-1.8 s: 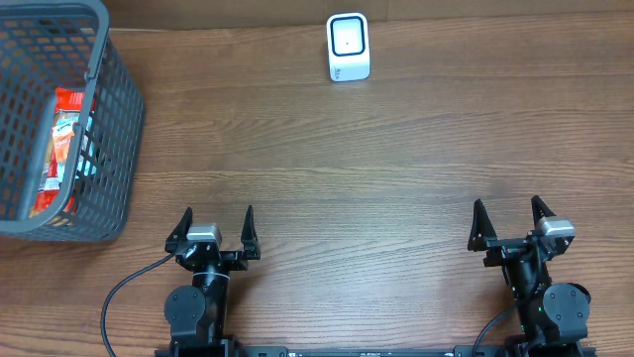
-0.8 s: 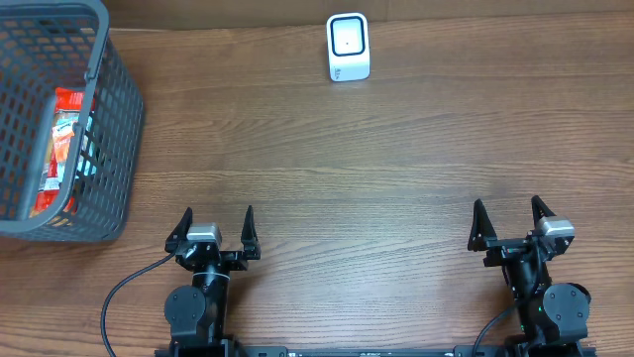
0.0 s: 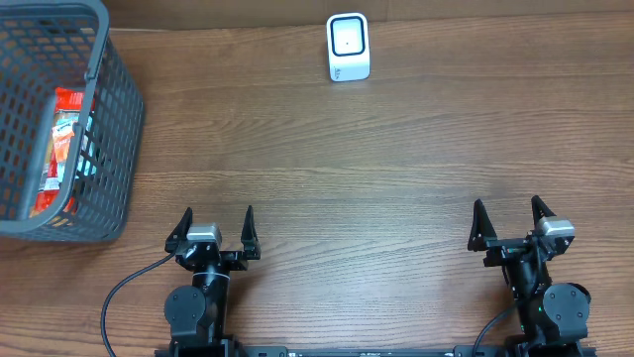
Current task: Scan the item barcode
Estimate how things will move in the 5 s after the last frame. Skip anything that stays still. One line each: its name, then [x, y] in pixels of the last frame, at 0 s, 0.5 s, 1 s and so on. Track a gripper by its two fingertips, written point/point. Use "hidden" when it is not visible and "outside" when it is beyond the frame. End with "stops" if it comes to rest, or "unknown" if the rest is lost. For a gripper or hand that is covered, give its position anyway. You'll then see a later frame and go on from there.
robot's left gripper: [193, 210]/[245, 209] [193, 210]/[245, 209] [198, 210]/[249, 209] [194, 219]/[251, 225] [183, 202]/[245, 209] [189, 150]/[246, 152] [117, 68]/[179, 57] [12, 85]/[84, 60] outside/[66, 65] outside/[51, 60] outside/[34, 69]

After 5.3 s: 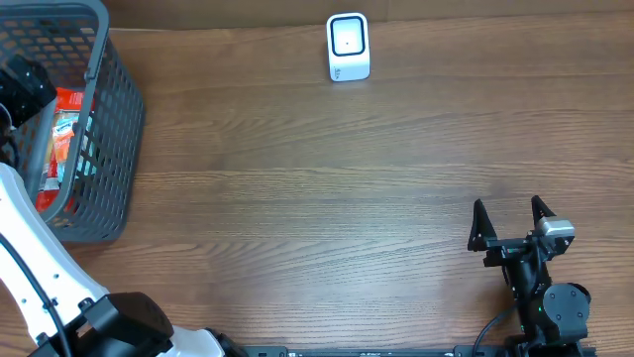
teal and orange snack packet: [71, 147] [71, 147] [71, 147] [71, 147] [71, 147] [71, 147] [71, 147] [71, 147] [71, 147] [71, 147] [61, 136]
robot's left gripper: outside/[38, 73] [3, 128]/[49, 93] [12, 138]/[56, 104] [9, 146]/[54, 111] [18, 155]/[62, 121] [20, 165]/[64, 130] [17, 164]/[62, 129] [17, 152]/[65, 123] [52, 158]/[96, 138] [72, 165]/[107, 149] [76, 161]/[100, 150]

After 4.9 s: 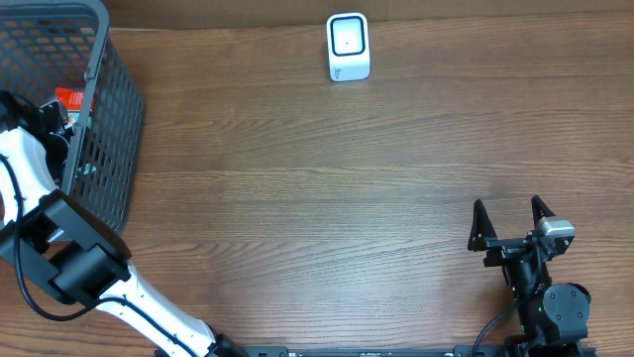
teal and orange snack packet: [71, 147] [22, 91] [14, 45] [243, 93] [365, 148] [388, 177] [393, 183] stops
small jar with green lid: hidden hidden [57, 48] hidden [378, 189] [383, 192] [390, 197] stops
robot's left gripper: [77, 161]/[100, 150] [11, 111]/[39, 97] [24, 59]/[60, 46] [250, 97]/[283, 99] [348, 170]/[376, 170] [379, 189]/[406, 190] [373, 189]/[412, 192] [378, 167]/[427, 172] [307, 93]/[362, 96] [364, 141]/[413, 159] [372, 169]/[418, 185]

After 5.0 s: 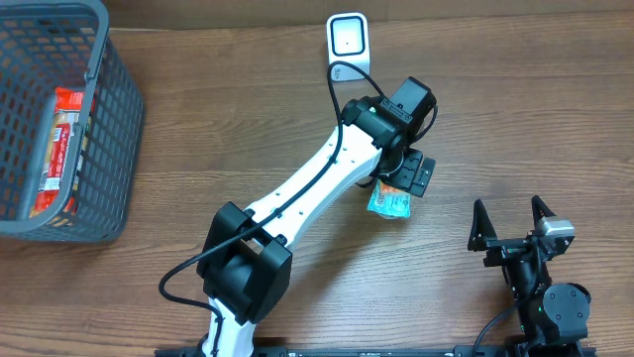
teal and orange snack packet: [394, 184] [396, 185] [394, 185] [383, 183] [370, 199] [369, 212] [363, 221] stops
small jar with green lid: [391, 198] [391, 198] [393, 198] [398, 198] [399, 198] [408, 204] stops
robot's left gripper: [372, 169]/[418, 185] [381, 177]/[422, 190] [388, 182]/[405, 188] [362, 182]/[380, 188] [344, 198]/[362, 201] [360, 219]/[379, 221] [348, 218]/[367, 222] [332, 222]/[376, 231] [330, 204]/[378, 214] [298, 139]/[351, 139] [134, 44]/[192, 20]

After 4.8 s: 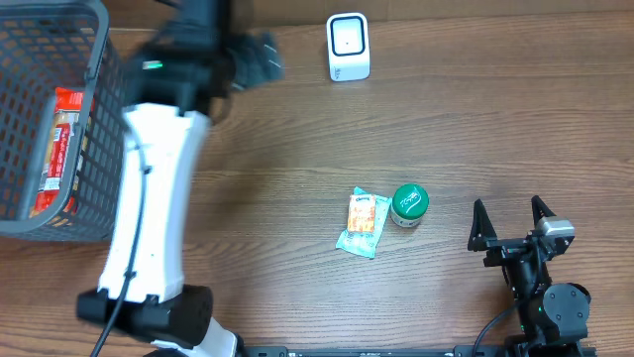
thin red sachet: [56, 158] hidden [56, 158] [56, 158] [56, 158] [57, 158] [59, 157] [56, 150] hidden hidden [2, 107]
long pasta pack with orange-red ends: [62, 151] [62, 151] [62, 151] [62, 151] [62, 151] [63, 151] [66, 151] [68, 150] [77, 155] [88, 159] [88, 159]
robot's left gripper: [201, 67]/[255, 49] [43, 69]/[99, 35] outside/[18, 88] outside/[51, 132] [35, 158]/[80, 150] [49, 164]/[91, 156] [59, 165]/[89, 158] [67, 157]/[77, 154] outside outside [0, 78]/[6, 76]

